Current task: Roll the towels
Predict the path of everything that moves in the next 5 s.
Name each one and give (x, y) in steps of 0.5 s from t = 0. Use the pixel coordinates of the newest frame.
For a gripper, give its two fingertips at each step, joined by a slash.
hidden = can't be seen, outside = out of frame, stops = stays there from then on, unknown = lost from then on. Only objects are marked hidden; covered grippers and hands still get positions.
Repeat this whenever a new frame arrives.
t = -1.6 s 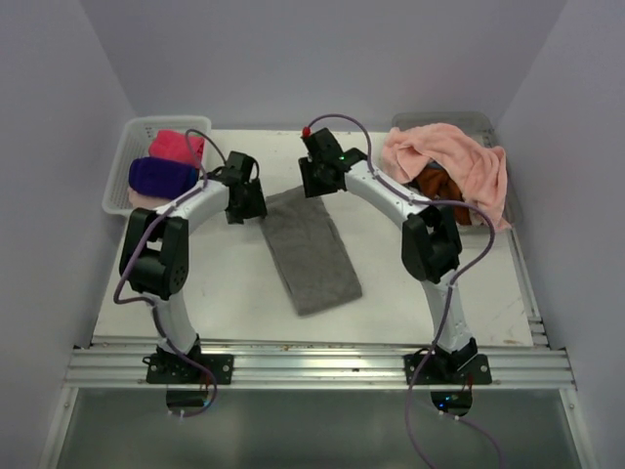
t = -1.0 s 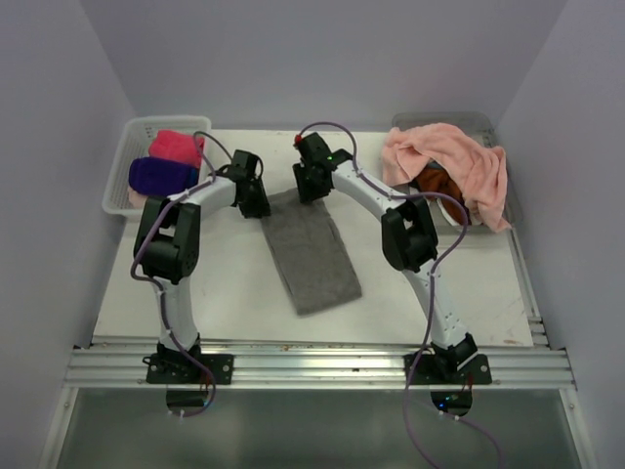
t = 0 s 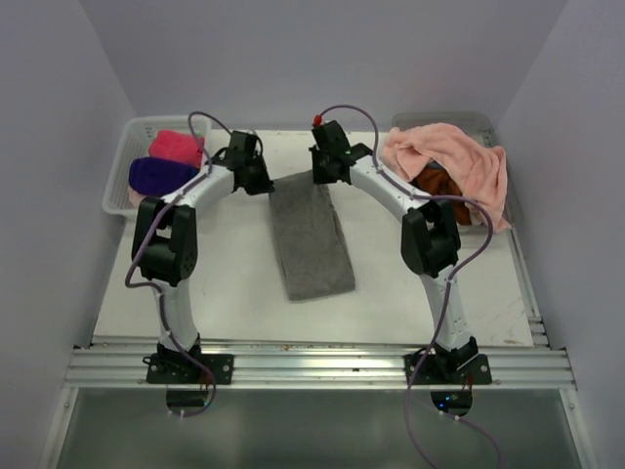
grey towel: (311, 236) (311, 229) (311, 224) (311, 224) (311, 224) (311, 224) (311, 224) (312, 220) (312, 214) (312, 206) (312, 204)
robot's left gripper: (272, 190)/(272, 190) (273, 183)/(289, 177) (268, 184)/(286, 178) (275, 194)/(293, 190) (279, 234)/(297, 233) (275, 272)/(285, 270) (283, 274)/(284, 274) (283, 272)/(283, 272) (281, 250)/(281, 250) (280, 231)/(280, 231) (266, 223)/(290, 216)
robot's right gripper: (319, 179)/(319, 179) (326, 176)/(333, 176) (324, 174)/(344, 176) (333, 181)/(333, 181) (335, 190)/(362, 193) (335, 263)/(356, 262) (334, 273)/(349, 274) (340, 271)/(340, 271) (341, 256)/(341, 256) (338, 234)/(338, 234) (333, 219)/(352, 222)

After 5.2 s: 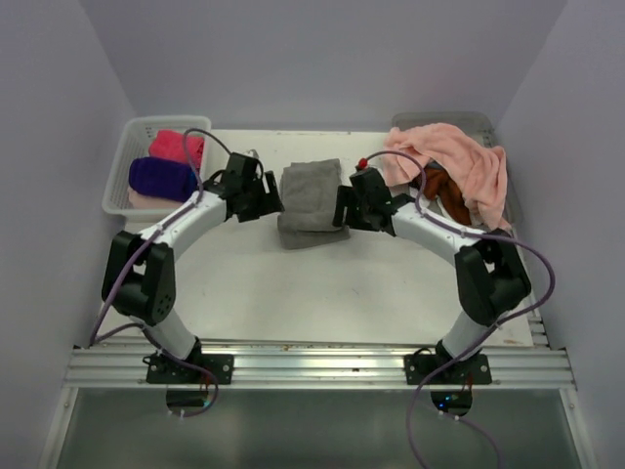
grey towel: (312, 204) (313, 216) (313, 219) (313, 219) (313, 216) (313, 204) (314, 203) (314, 202) (315, 202) (316, 203) (318, 217)
robot's left gripper: (260, 216)/(283, 209) (279, 243)/(279, 243) (281, 273)/(296, 269) (292, 273)/(294, 272) (290, 263)/(290, 263) (287, 230)/(287, 230) (282, 221)/(293, 218) (282, 209)/(285, 208) (296, 225)/(296, 225) (296, 220)/(296, 220) (289, 233)/(289, 233)
robot's right gripper: (334, 222)/(358, 225) (329, 241)/(337, 241) (335, 265)/(353, 265) (336, 271)/(347, 272) (344, 266)/(344, 266) (340, 227)/(340, 227) (339, 219)/(339, 219) (337, 212)/(351, 213) (328, 207)/(331, 207) (330, 206)/(333, 206) (331, 231)/(332, 231)

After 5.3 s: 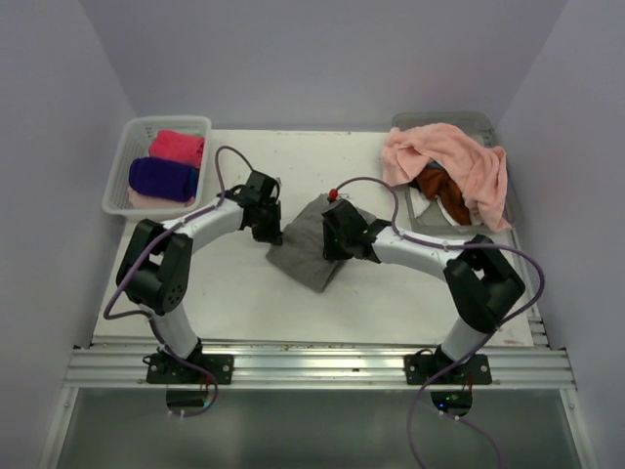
robot's left gripper: (281, 242)/(281, 242) (259, 216)/(260, 215) (245, 236)/(254, 233) (259, 259)/(284, 249) (273, 255)/(293, 246) (285, 251)/(285, 250) (283, 253)/(283, 253) (280, 252)/(280, 251) (259, 249)/(276, 237) (255, 242)/(263, 236) (262, 243)/(271, 239)
robot's right gripper: (324, 254)/(330, 254) (298, 277)/(316, 259) (307, 275)/(310, 271) (310, 269)/(310, 269) (309, 270)/(309, 270) (302, 279)/(318, 264) (290, 276)/(304, 256) (295, 272)/(297, 268) (291, 271)/(291, 270) (292, 253)/(293, 253) (296, 254)/(296, 254)

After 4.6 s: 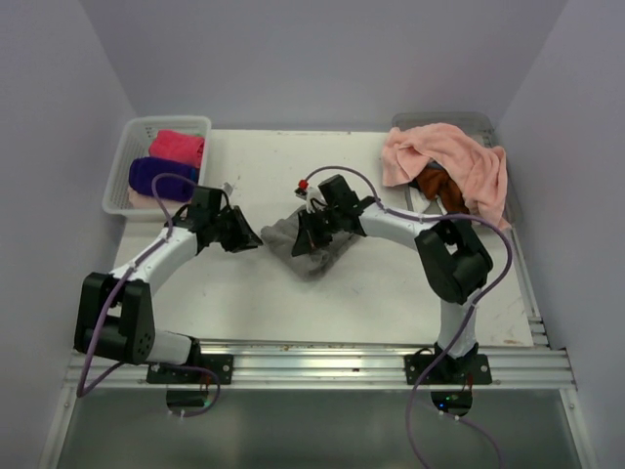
grey towel: (312, 239) (315, 239) (319, 236) (320, 236) (320, 234) (316, 230) (312, 227) stops
robot's left gripper: (258, 245)/(262, 242) (275, 240)/(275, 240) (293, 234)/(293, 234) (300, 236)/(300, 236) (302, 235)/(302, 235) (303, 234)/(303, 234) (294, 228)/(301, 226) (269, 237)/(293, 227) (274, 250)/(295, 235) (275, 246)/(293, 228) (285, 235)/(294, 225)
robot's right gripper: (294, 254)/(294, 254) (297, 252)/(297, 253) (297, 248)/(298, 248) (300, 248)/(307, 251) (299, 249)/(302, 248) (317, 249)/(317, 248) (322, 243)/(322, 243) stops

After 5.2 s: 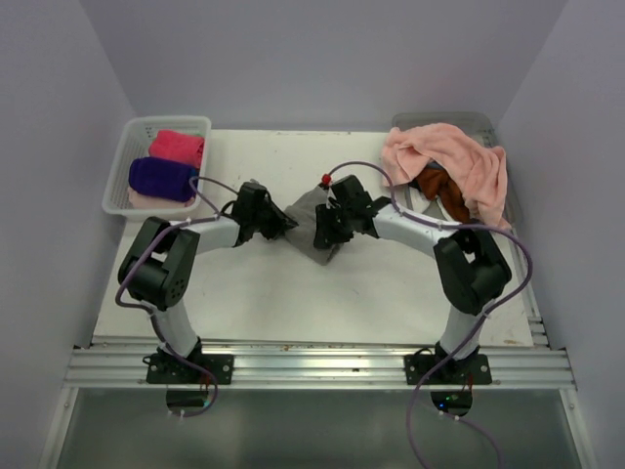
grey towel: (315, 226) (322, 229) (316, 234) (312, 234) (310, 234) (310, 238) (311, 243) (309, 247) (305, 249) (302, 249) (300, 247)
robot's left gripper: (292, 228)/(295, 225) (291, 235)/(294, 232) (286, 240)/(290, 237) (278, 242)/(284, 237) (257, 239)/(278, 220) (265, 242)/(284, 224) (280, 247)/(299, 230) (290, 244)/(300, 235) (282, 248)/(292, 238) (279, 249)/(290, 240) (275, 250)/(291, 236)
robot's right gripper: (315, 245)/(324, 243) (298, 265)/(313, 246) (295, 264)/(307, 243) (298, 255)/(300, 253) (301, 249)/(303, 247) (302, 245)/(304, 244) (299, 251)/(300, 251) (299, 254)/(316, 253) (289, 258)/(314, 238) (287, 278)/(304, 250) (294, 266)/(300, 257)

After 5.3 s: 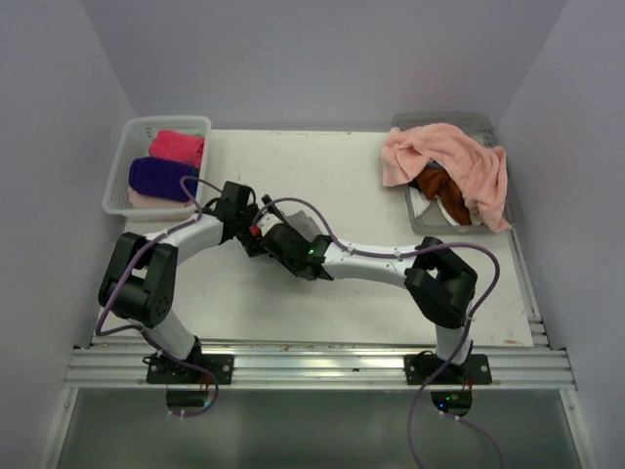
grey towel: (299, 244) (306, 238) (306, 238) (306, 238) (304, 237) stops
robot's left gripper: (272, 249)/(293, 231) (271, 239)/(291, 220) (280, 245)/(301, 228) (291, 238)/(301, 230) (286, 238)/(296, 230) (283, 238)/(294, 229) (272, 241)/(295, 223) (279, 236)/(300, 218) (289, 234)/(302, 222) (289, 236)/(300, 227) (288, 237)/(299, 227)
robot's right gripper: (296, 259)/(302, 253) (304, 253)/(311, 251) (303, 251)/(309, 251) (306, 254)/(330, 250) (286, 256)/(314, 236) (294, 258)/(309, 243) (304, 253)/(314, 245) (300, 251)/(311, 245) (301, 250)/(312, 245) (286, 246)/(315, 228) (293, 259)/(312, 237)

